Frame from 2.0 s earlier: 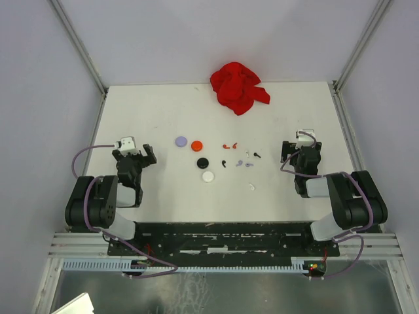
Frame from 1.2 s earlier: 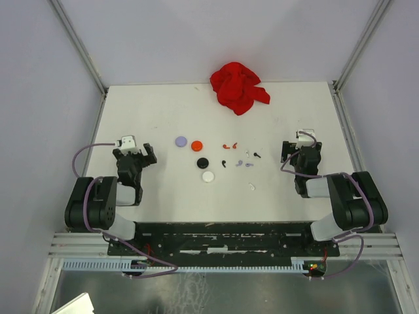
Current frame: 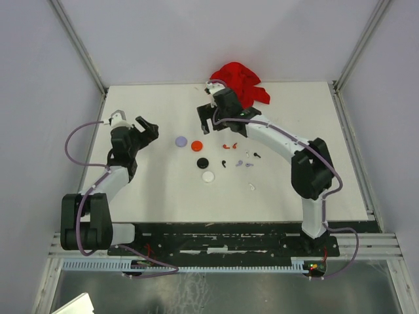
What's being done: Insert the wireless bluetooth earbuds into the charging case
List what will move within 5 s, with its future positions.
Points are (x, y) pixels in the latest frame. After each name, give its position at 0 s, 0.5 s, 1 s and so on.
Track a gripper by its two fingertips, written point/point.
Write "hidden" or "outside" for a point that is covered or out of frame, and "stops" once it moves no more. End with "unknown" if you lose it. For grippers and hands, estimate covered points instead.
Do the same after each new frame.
robot's left gripper: (140, 136)/(155, 126) (133, 144)/(147, 133) (129, 144)/(144, 133) (129, 145)/(144, 133) (129, 145)/(144, 133) (128, 145)/(143, 133) (128, 145)/(143, 134) (128, 146)/(142, 134) (128, 146)/(142, 134) (127, 146)/(142, 134) (139, 139)/(150, 131)
robot's right gripper: (203, 127)/(222, 120) (173, 140)/(191, 131) (173, 146)/(190, 138) (175, 144)/(185, 139) (173, 150)/(183, 139) (176, 148)/(190, 139) (167, 147)/(182, 140) (172, 148)/(188, 143) (171, 146)/(185, 142) (173, 144)/(183, 141) (186, 141)/(194, 136)

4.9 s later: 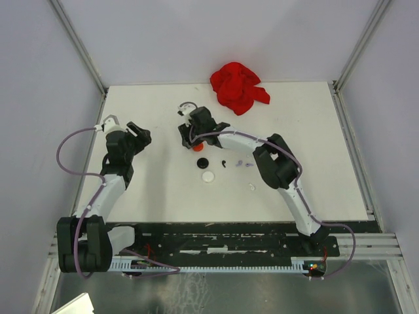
robot's left gripper: (136, 140)/(148, 132) (167, 139)/(173, 132) (183, 137)/(187, 132) (187, 144)/(191, 139) (192, 146)/(195, 142) (193, 147)/(195, 144) (193, 146)/(194, 144) (193, 145)/(194, 144) (192, 144)/(194, 142) (192, 139)/(193, 138) (191, 136)/(192, 134)
robot's right gripper: (184, 143)/(192, 138) (194, 140)/(199, 133) (197, 150)/(200, 142) (197, 150)/(200, 143) (196, 151)/(199, 143) (195, 152)/(199, 145) (195, 152)/(199, 144) (195, 152)/(199, 144) (196, 143)/(204, 133) (199, 136)/(213, 127) (201, 141)/(215, 134)

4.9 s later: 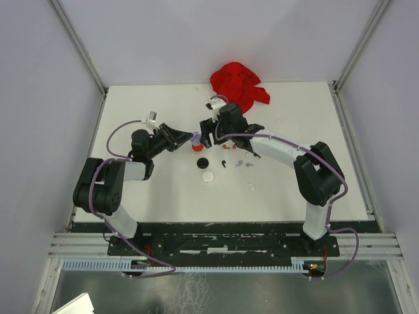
robot's right gripper: (201, 141)/(215, 134) (204, 142)/(218, 136) (229, 151)/(241, 147) (245, 160)/(255, 156) (248, 164)/(255, 160) (245, 165)/(251, 161) (246, 165)/(252, 161) (247, 165)/(252, 161) stops

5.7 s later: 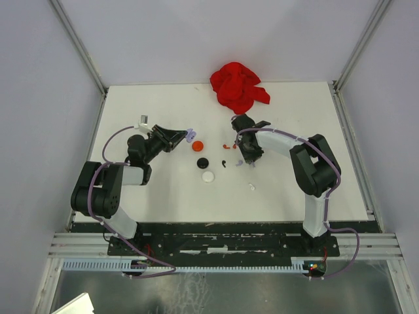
lilac round charging case: (191, 135) (191, 135) (206, 132) (207, 133) (208, 133) (208, 132) (208, 131) (208, 131) (207, 131) (206, 133) (200, 133)
lilac earbud: (253, 164) (252, 162) hidden hidden hidden (208, 133) (208, 133) (208, 132) (208, 132) (208, 133) (202, 133)
robot's left gripper: (186, 134)/(187, 132) (186, 134)/(187, 132) (201, 130)/(201, 128) (204, 131)/(204, 129) (204, 131)/(204, 128) (204, 130)/(204, 127) (204, 129)/(204, 127) (204, 129)/(204, 127) (204, 130)/(204, 128) (202, 131)/(201, 128) (195, 131)/(195, 129)
robot's right gripper: (250, 162)/(254, 160) (251, 159)/(251, 159) (227, 126)/(227, 126) (207, 129)/(207, 129) (206, 128)/(206, 128) (208, 129)/(208, 129) (209, 129)/(209, 129) (207, 131)/(210, 129) (207, 135)/(216, 127) (227, 122)/(241, 118) (236, 152)/(248, 149)

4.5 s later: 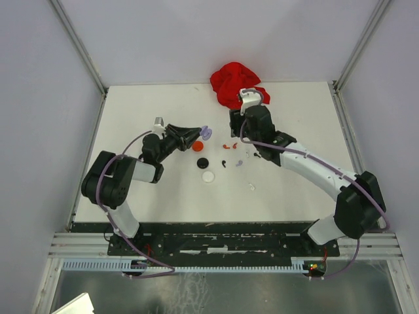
lilac round charging case: (206, 133) (200, 133) (198, 135) (197, 136) stops
lilac earbud: (208, 133) (202, 133) (200, 135) (199, 136) stops
robot's left gripper: (200, 131)/(200, 129) (194, 131)/(195, 129) (193, 134)/(193, 132) (191, 134)/(192, 132) stops
robot's right gripper: (231, 123)/(245, 120) (236, 153)/(248, 150) (225, 162)/(236, 159) (223, 166)/(234, 162) (224, 167)/(234, 164) (228, 171)/(239, 167) (231, 169)/(242, 165) (235, 160)/(246, 157) (238, 162)/(247, 160) (237, 163)/(245, 161) (237, 162)/(244, 161)

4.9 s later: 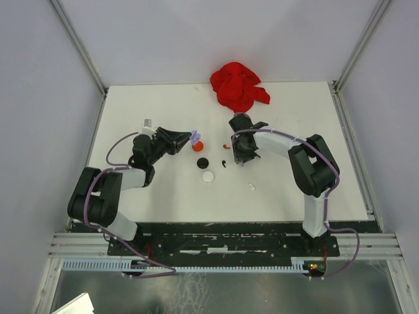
lilac round charging case: (195, 137) (194, 137) (196, 137) (201, 137) (206, 138) stops
lilac earbud: (197, 137) (196, 137) (197, 137) (203, 137) (208, 138) stops
lilac earbud: (242, 163) (241, 162) (241, 158) hidden (211, 132) (209, 134) (209, 135) (209, 136) (209, 137) stops
robot's left gripper: (190, 136)/(190, 134) (189, 136)/(190, 134) (190, 136)/(190, 134) (197, 137)/(197, 134) (202, 137)/(203, 135) (204, 135)/(204, 132) (205, 133)/(204, 131) (204, 133)/(204, 130) stops
robot's right gripper: (237, 162)/(244, 161) (239, 161)/(242, 161) (239, 150)/(241, 150) (228, 130)/(231, 129) (213, 130)/(214, 128) (208, 135)/(209, 133) (208, 133)/(210, 131) (209, 134)/(211, 132) (209, 136)/(212, 131) (213, 132)/(223, 123) (217, 137)/(230, 130)

